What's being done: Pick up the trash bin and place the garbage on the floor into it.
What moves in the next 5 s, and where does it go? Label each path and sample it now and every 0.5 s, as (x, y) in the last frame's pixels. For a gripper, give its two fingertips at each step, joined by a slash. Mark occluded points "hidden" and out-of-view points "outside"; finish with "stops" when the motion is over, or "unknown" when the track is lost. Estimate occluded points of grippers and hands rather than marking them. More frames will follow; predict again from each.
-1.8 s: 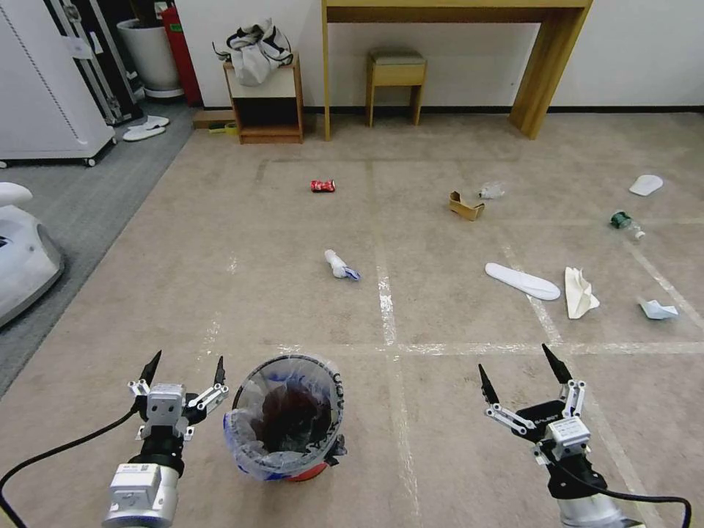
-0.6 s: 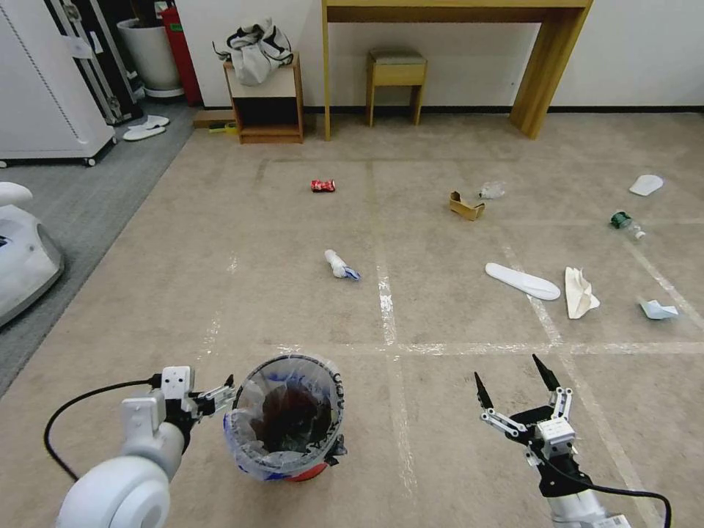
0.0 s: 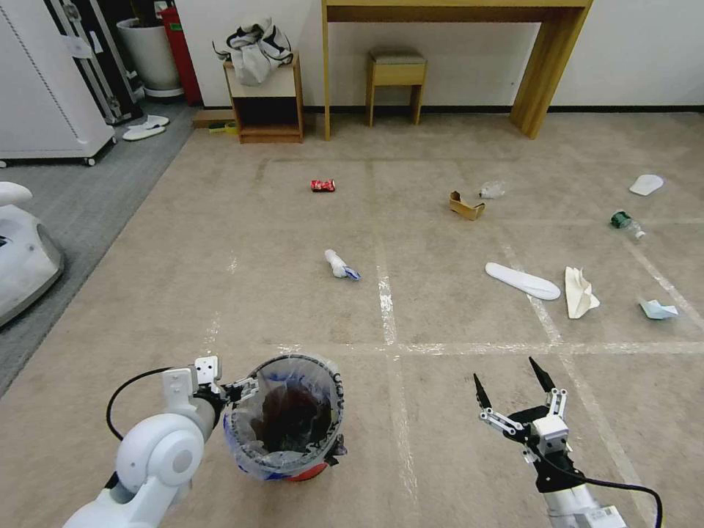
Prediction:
red trash bin with plastic liner: (286, 419) (286, 419) (287, 418) (288, 412) (288, 394) (287, 384) (294, 393) (300, 388) (304, 385) stops
robot's left gripper: (212, 383)/(258, 377) (224, 392)/(268, 386) (232, 392)/(276, 386) (232, 394)/(275, 388) (238, 409)/(279, 404) (234, 410)/(276, 404) (243, 407)/(276, 402) (257, 405)/(266, 403) (262, 403)/(262, 403) (266, 396)/(266, 396) (262, 387)/(262, 387)
robot's right gripper: (533, 362)/(477, 377) (532, 363)/(477, 377) (532, 362)/(477, 377) (534, 362)/(479, 376) (535, 363)/(480, 377) (533, 362)/(479, 375) (533, 363)/(479, 376) (532, 363)/(478, 376) (532, 364)/(478, 377) (533, 363)/(479, 376) (541, 352)/(487, 365)

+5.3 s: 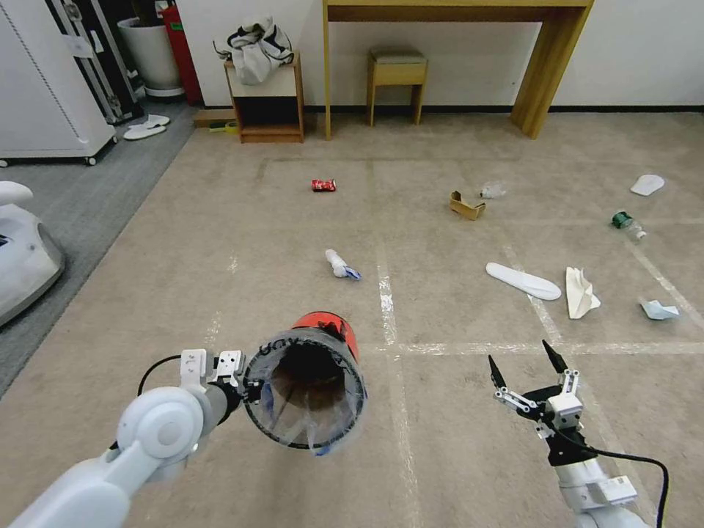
red trash bin with plastic liner: (307, 384) (334, 404) (354, 436) (331, 418) (316, 409) (311, 406) (309, 405) (309, 403) (307, 399) (305, 396) (294, 393)
crumpled white and blue wrapper: (341, 266) (341, 266) (341, 266) (341, 266) (341, 266) (341, 266) (341, 266) (341, 268) (341, 281) (341, 311) (343, 329)
robot's left gripper: (262, 383)/(262, 383) (287, 407)/(287, 407) (302, 425)/(302, 425) (278, 415)/(279, 415) (265, 415)/(265, 415) (265, 414)/(265, 414) (257, 414)/(257, 414) (262, 411)/(262, 411) (261, 409)/(261, 409) (261, 410)/(261, 410) (246, 405)/(247, 405)
robot's right gripper: (546, 344)/(492, 358) (529, 349)/(480, 365) (507, 360)/(461, 377) (506, 367)/(460, 384) (502, 368)/(457, 386) (500, 366)/(455, 384) (508, 357)/(462, 373) (507, 356)/(462, 373) (505, 358)/(461, 377) stops

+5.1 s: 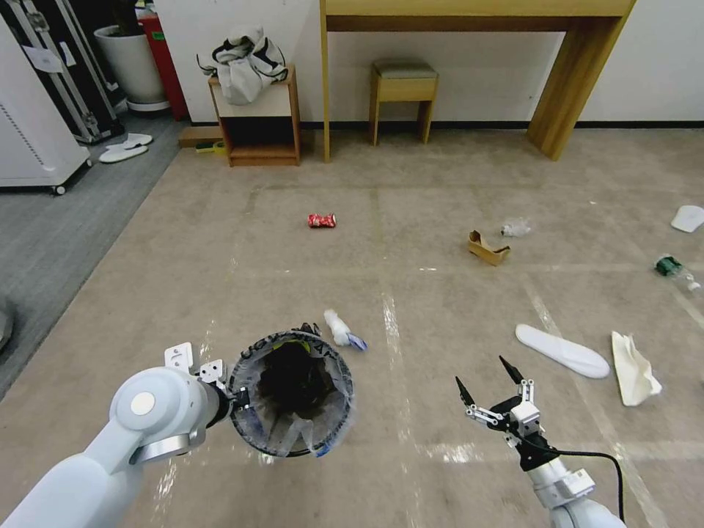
red trash bin with plastic liner: (292, 393) (287, 390) (290, 387) (286, 382) (282, 376) (278, 371) (277, 370) (276, 370) (273, 368) (279, 367) (285, 366)
crumpled white and blue wrapper: (343, 332) (377, 383) (403, 431) (403, 430) (403, 430) (403, 429) (403, 429) (403, 429) (403, 429) (401, 424) (399, 418)
robot's left gripper: (244, 404)/(244, 404) (241, 402)/(241, 402) (246, 400)/(246, 400) (247, 401)/(247, 401) (240, 394)/(240, 394) (238, 386)/(238, 386) (241, 390)/(241, 390) (235, 384)/(235, 384) (234, 383)/(234, 383) (241, 383)/(241, 383) (247, 383)/(247, 383)
robot's right gripper: (503, 359)/(459, 379) (502, 360)/(458, 380) (505, 362)/(461, 381) (503, 366)/(460, 385) (489, 365)/(451, 388) (485, 345)/(451, 364) (470, 363)/(439, 379) (459, 383)/(430, 397) (433, 401)/(406, 414) (424, 413)/(397, 423) (424, 409)/(397, 419)

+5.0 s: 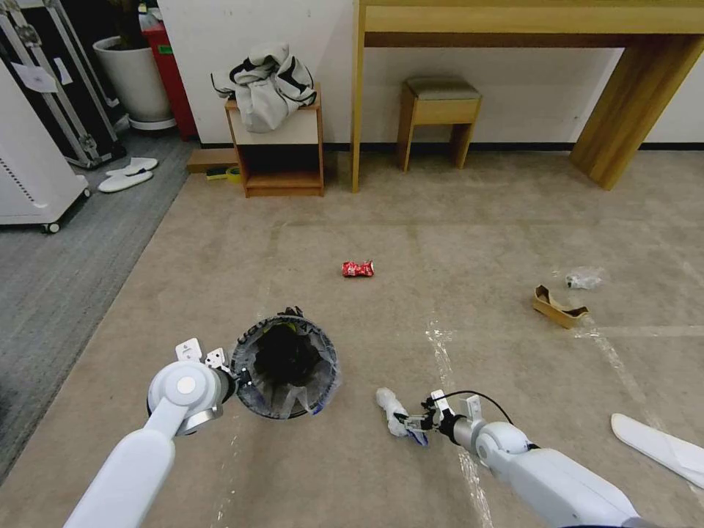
red trash bin with plastic liner: (285, 366) (287, 366) (289, 367) (290, 367) (293, 370) (293, 374) (286, 385) (290, 406) (296, 408) (306, 411) (317, 415)
crumpled white and blue wrapper: (399, 418) (389, 410) (373, 414) (372, 414) (388, 408) (405, 399) (419, 378) (405, 366) (380, 388) (348, 408) (317, 422)
robot's left gripper: (247, 383)/(247, 383) (249, 383)/(250, 383) (251, 384)/(252, 384) (251, 383)/(252, 383) (253, 386)/(254, 386) (256, 386)/(256, 386) (242, 391)/(242, 391) (246, 416)/(246, 416) (252, 418)/(252, 418) (259, 421)/(259, 421) (272, 424)/(272, 424)
robot's right gripper: (424, 409)/(397, 419) (408, 404)/(382, 415) (384, 408)/(361, 420) (377, 413)/(364, 420) (385, 413)/(385, 413) (400, 399)/(400, 399) (414, 376)/(414, 376) (396, 366)/(396, 367) (372, 392)/(372, 393) (348, 415)/(348, 416) (313, 425)/(313, 425)

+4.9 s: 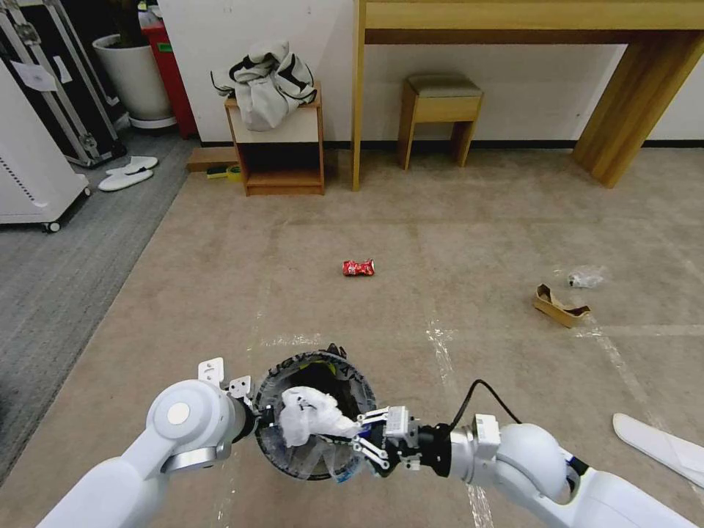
red trash bin with plastic liner: (316, 415) (322, 417) (334, 419) (335, 421) (335, 422) (335, 422) (335, 421) (336, 422) (334, 421) (325, 414) (320, 406)
crumpled white and blue wrapper: (320, 422) (305, 422) (296, 425) (297, 425) (300, 424) (308, 420) (312, 421) (332, 420) (335, 411) (325, 402) (318, 395)
robot's left gripper: (270, 423)/(271, 423) (279, 425)/(279, 425) (288, 427)/(289, 427) (288, 427)/(288, 427) (289, 431)/(289, 431) (290, 430)/(290, 430) (290, 430)/(290, 430) (289, 431)/(290, 431) (287, 430)/(287, 430) (274, 418)/(274, 418) (279, 418)/(279, 418)
robot's right gripper: (318, 428)/(318, 429) (298, 430)/(298, 431) (290, 433)/(290, 433) (284, 434)/(284, 434) (298, 416)/(293, 437) (309, 400)/(297, 452) (309, 400)/(296, 459) (313, 393)/(302, 456) (334, 366)/(321, 428) (391, 314)/(369, 364) (445, 327)/(419, 366)

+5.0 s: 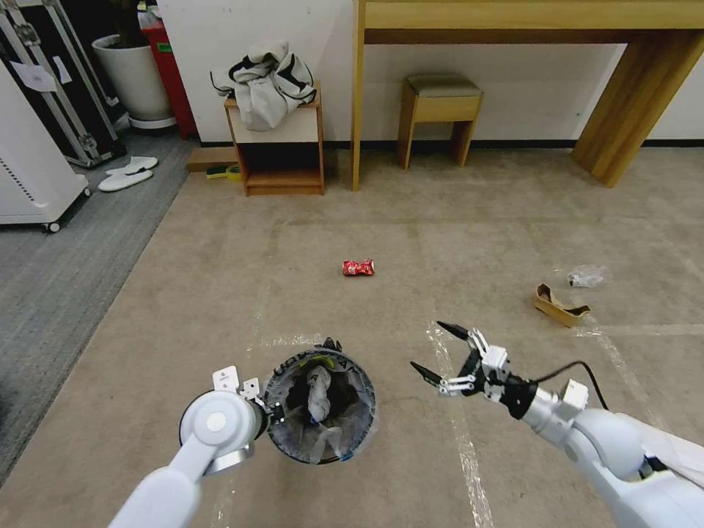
red trash bin with plastic liner: (320, 406) (322, 404) (319, 403) (321, 397) (322, 394) stops
crumpled white and blue wrapper: (318, 395) (319, 394) (316, 389) (319, 382) (321, 378) stops
robot's left gripper: (279, 418)/(279, 418) (279, 419)/(279, 419) (276, 414)/(276, 414) (278, 406)/(278, 406) (280, 402)/(280, 402) stops
robot's right gripper: (445, 327)/(419, 366) (468, 350)/(437, 382) (460, 354)/(429, 386) (466, 360)/(434, 392) (464, 364)/(431, 396) (463, 365)/(430, 396) (462, 369)/(430, 401) (460, 371)/(427, 402) (459, 373)/(427, 405) (457, 375)/(425, 407) (452, 380)/(421, 413)

